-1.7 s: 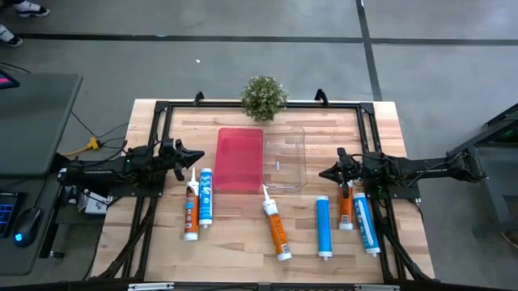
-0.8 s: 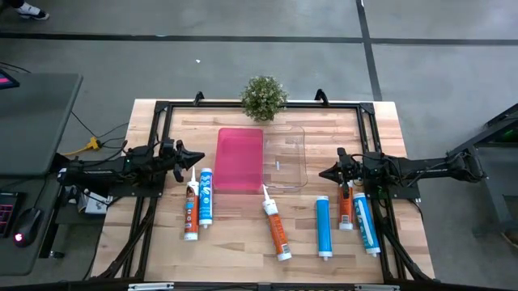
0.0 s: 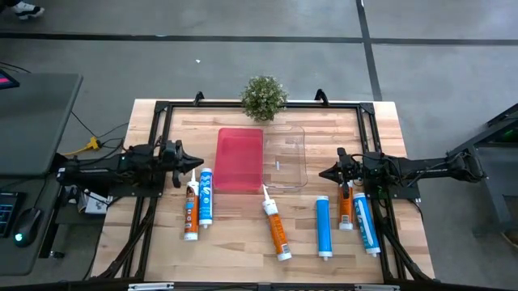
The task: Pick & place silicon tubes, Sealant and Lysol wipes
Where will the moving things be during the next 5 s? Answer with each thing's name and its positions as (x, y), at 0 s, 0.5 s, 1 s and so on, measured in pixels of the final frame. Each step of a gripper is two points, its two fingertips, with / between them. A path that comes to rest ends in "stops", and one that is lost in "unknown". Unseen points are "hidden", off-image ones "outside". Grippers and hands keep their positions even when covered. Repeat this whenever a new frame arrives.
robot's left gripper: (203, 162)/(203, 162) (191, 160)/(193, 165) (183, 179)/(189, 182) (182, 197)/(192, 199) (183, 202)/(193, 203) (182, 202)/(196, 203) (186, 199)/(200, 199) (185, 203)/(198, 203) (183, 203)/(196, 203) stops

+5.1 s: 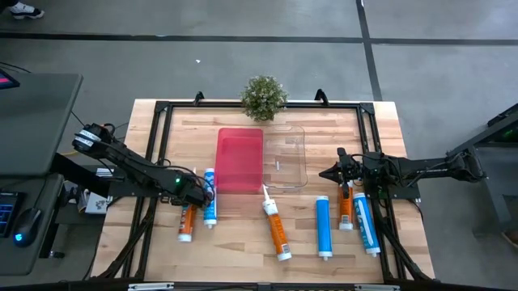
orange sealant tube with white nozzle: (189, 209) (188, 199) (193, 175) (212, 150) (231, 138) (239, 134) (247, 129) (265, 129) (280, 128) stops
robot's left gripper: (183, 202)/(193, 204) (183, 196)/(193, 197) (194, 166)/(203, 168) (209, 134)/(216, 143) (242, 130)/(244, 140) (245, 124)/(247, 133) (249, 118)/(250, 126) (280, 117)/(280, 127) (287, 125)/(287, 134) (287, 121)/(287, 130) (289, 126)/(289, 135)

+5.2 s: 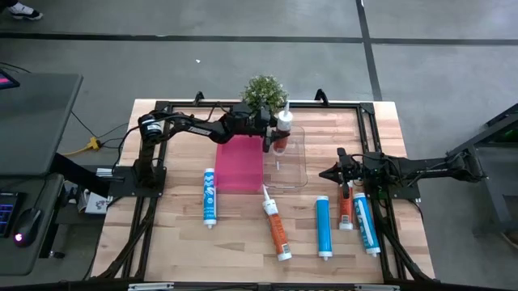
robot's left gripper: (289, 126)/(290, 134) (290, 129)/(291, 137) (289, 122)/(292, 136) (290, 125)/(293, 139) (291, 125)/(293, 139) (277, 128)/(279, 144) (249, 141)/(250, 158) (213, 155)/(214, 169) (205, 181)/(200, 198) (210, 186)/(198, 201) (214, 201)/(197, 206)

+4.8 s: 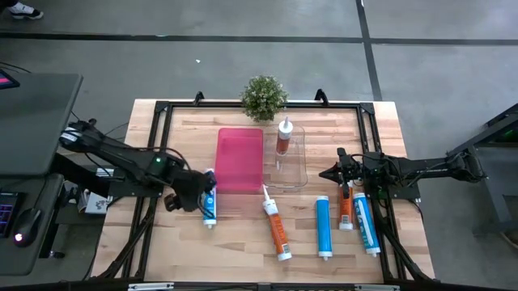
blue silicone tube: (210, 197) (210, 197) (210, 197) (208, 197) (206, 197) (199, 196) (200, 188) (215, 172) (236, 159) (241, 160) (247, 160)
robot's left gripper: (211, 197)/(195, 205) (213, 208)/(196, 210) (217, 211)/(201, 211) (216, 211)/(200, 212) (211, 210)/(201, 212) (206, 209)/(197, 213) (208, 198)/(199, 202) (225, 180)/(216, 182) (244, 171)/(234, 173) (255, 165)/(246, 167) (258, 167)/(248, 169)

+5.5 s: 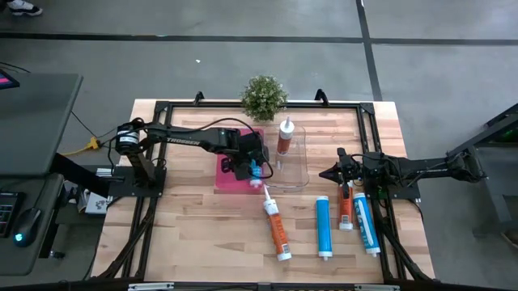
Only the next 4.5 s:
robot's left gripper: (260, 166)/(247, 169) (257, 160)/(245, 165) (235, 161)/(232, 164) (215, 180)/(215, 180) (205, 183)/(205, 183) (195, 174)/(195, 174) (194, 173)/(194, 173) (197, 175)/(197, 175) (200, 173)/(200, 173) (202, 173)/(202, 173)

